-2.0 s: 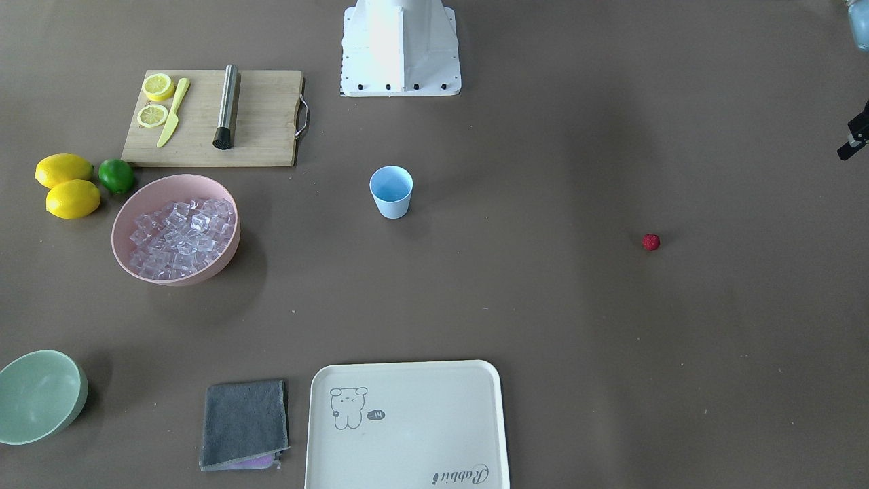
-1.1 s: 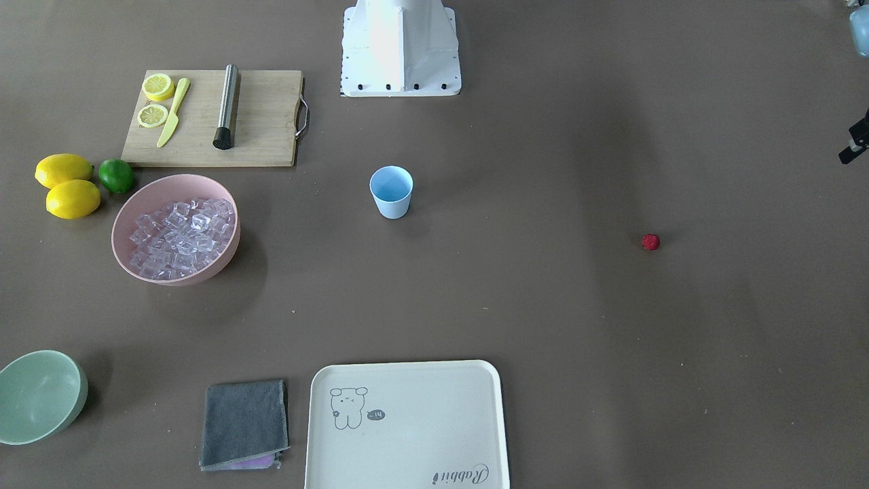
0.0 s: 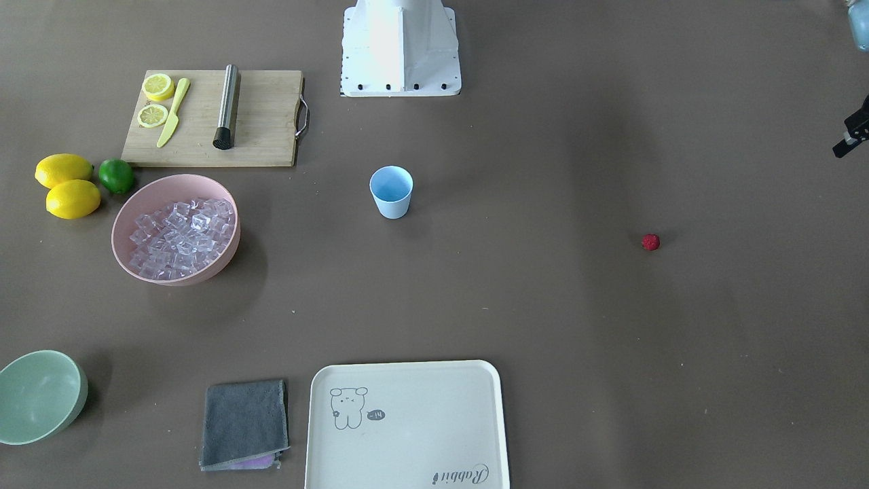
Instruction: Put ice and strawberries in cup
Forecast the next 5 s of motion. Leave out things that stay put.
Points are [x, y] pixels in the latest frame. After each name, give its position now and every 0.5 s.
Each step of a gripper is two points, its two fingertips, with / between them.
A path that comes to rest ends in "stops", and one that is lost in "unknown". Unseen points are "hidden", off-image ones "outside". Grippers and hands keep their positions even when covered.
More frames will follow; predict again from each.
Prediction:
clear ice cube: [200, 221] [200, 221] [200, 221] [200, 221] [200, 221] [200, 221] [200, 221] [200, 221] [200, 221] [205, 220] [221, 214]
robot's right gripper: outside outside outside [109, 206]/[62, 204] [183, 209]/[139, 204] [205, 209]/[170, 206] [210, 218]/[186, 215] [210, 222]/[186, 220] [214, 222]/[192, 220] [210, 221]/[196, 220] [205, 222]/[192, 221]

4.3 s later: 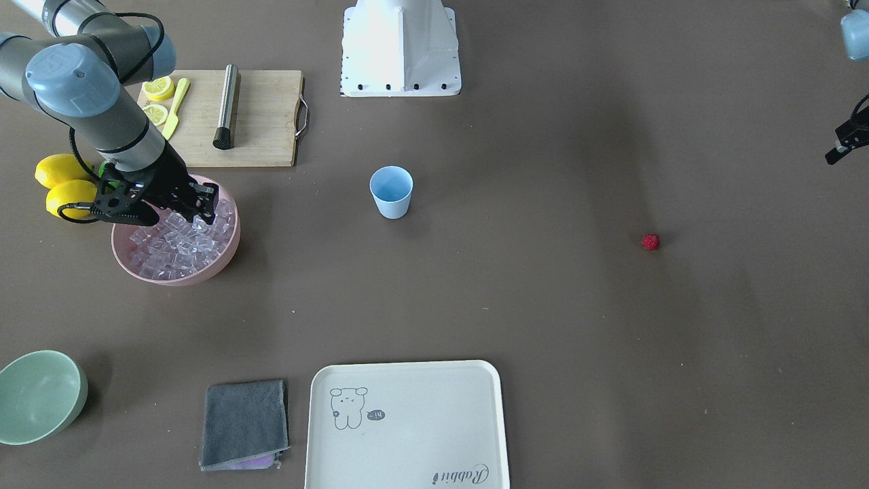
clear ice cube: [200, 221] [216, 216] [232, 210] [249, 205] [296, 194] [343, 183] [388, 173] hidden hidden hidden hidden
robot's right gripper: [212, 221]/[194, 220] [208, 221]/[195, 220] [203, 219]/[190, 218] [259, 202]/[245, 201] [343, 175]/[329, 175] [395, 165]/[382, 164] [397, 170]/[384, 170] [404, 172]/[378, 171] [383, 180]/[350, 178] [292, 204]/[259, 202] [225, 218]/[191, 214]

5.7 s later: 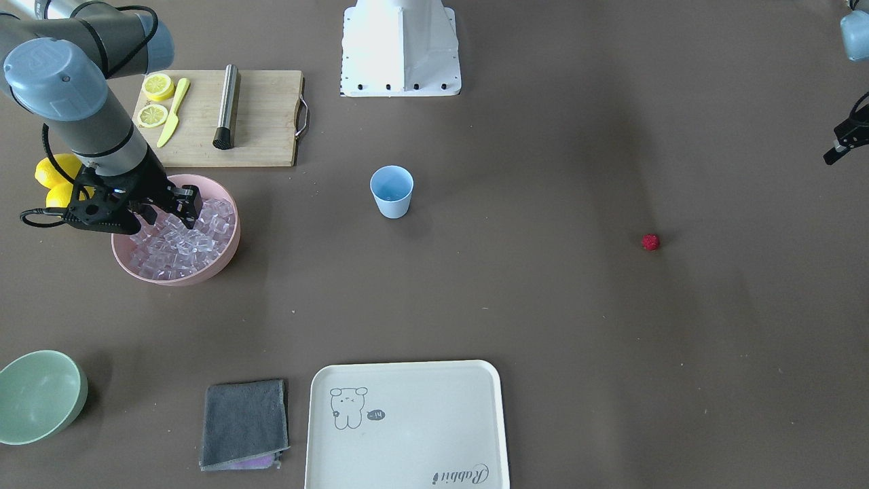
clear ice cube: [176, 220] [176, 220] [176, 220] [176, 220] [173, 221] [173, 216] [231, 200] [329, 178] [379, 173] hidden hidden
robot's right gripper: [190, 226]/[154, 222] [185, 230]/[150, 226] [187, 229]/[153, 224] [189, 224]/[156, 220] [188, 222]/[162, 219] [187, 218]/[168, 216] [242, 198]/[223, 198] [344, 176]/[326, 175] [392, 169]/[375, 168] [404, 177]/[386, 176] [408, 183]/[372, 180]

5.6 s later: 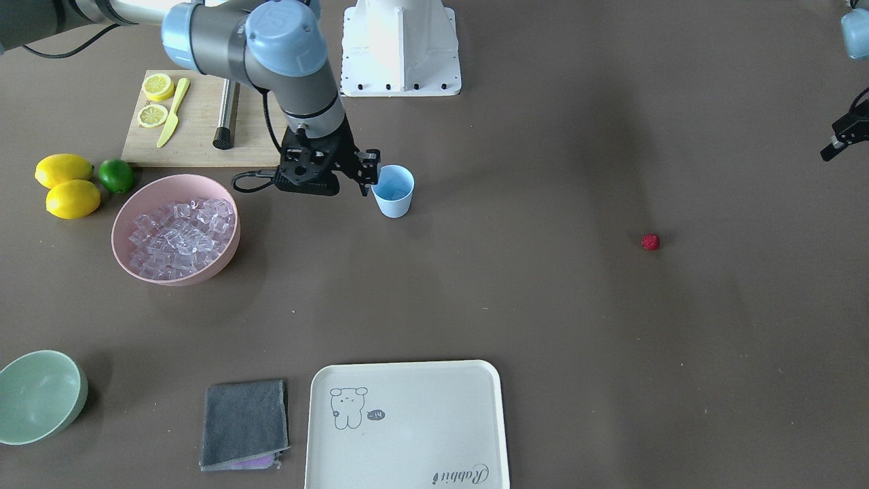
clear ice cube: [182, 211] [182, 211] [182, 211] [182, 211] [182, 211] [182, 211] [181, 212] [199, 208] [238, 197] [278, 187] [344, 185]
robot's right gripper: [308, 208]/[270, 204] [208, 209]/[168, 207] [184, 212]/[145, 209] [190, 210]/[156, 208] [195, 207]/[165, 206] [195, 210]/[166, 209] [193, 211]/[172, 210] [188, 211]/[176, 210] [200, 206]/[187, 206] [286, 186]/[273, 187] [382, 177]/[369, 177]

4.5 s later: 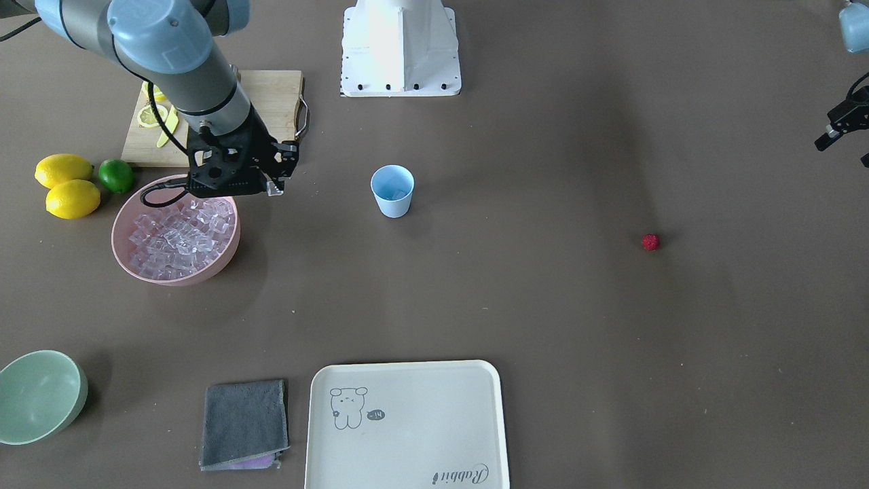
clear ice cube: [274, 187] [341, 185] [400, 184] [397, 188] stops
red strawberry: [650, 242] [650, 242] [650, 242] [650, 242] [650, 242] [650, 242] [650, 242] [650, 242] [650, 242] [636, 235] [613, 223]
robot's left gripper: [866, 162]/[822, 146] [866, 162]/[822, 147] [866, 162]/[822, 147] [866, 162]/[822, 147] [846, 172]/[806, 164] [782, 201]/[741, 199] [706, 226]/[663, 225] [669, 239]/[627, 237] [669, 245]/[631, 242] [663, 247]/[637, 244] [654, 243]/[639, 242]
robot's right gripper: [280, 187]/[267, 188] [378, 177]/[366, 177] [405, 184]/[393, 184] [402, 182]/[387, 182] [396, 165]/[356, 165] [320, 164]/[265, 166] [227, 183]/[167, 189] [178, 189]/[117, 197] [174, 189]/[113, 197] stops

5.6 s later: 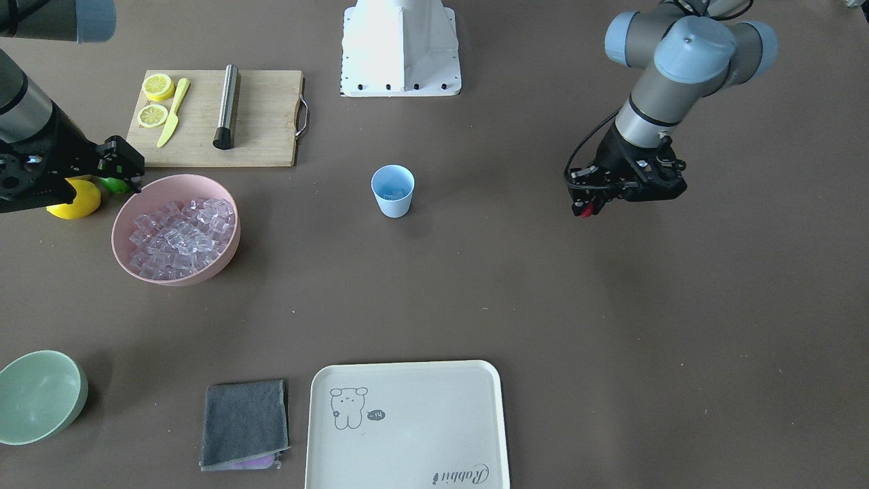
red strawberry: [587, 209] [473, 173] [425, 171] [395, 174] [394, 180] [393, 185] [392, 189] stops
robot's left gripper: [590, 212]/[574, 214] [477, 177]/[461, 179] [415, 171]/[398, 172] [400, 177]/[383, 178] [426, 174]/[380, 176] [592, 202]/[538, 199] [822, 199]/[764, 187] outside/[862, 154] outside stops
robot's right gripper: [137, 188]/[73, 198] [19, 188]/outside outside outside outside outside outside outside outside stops

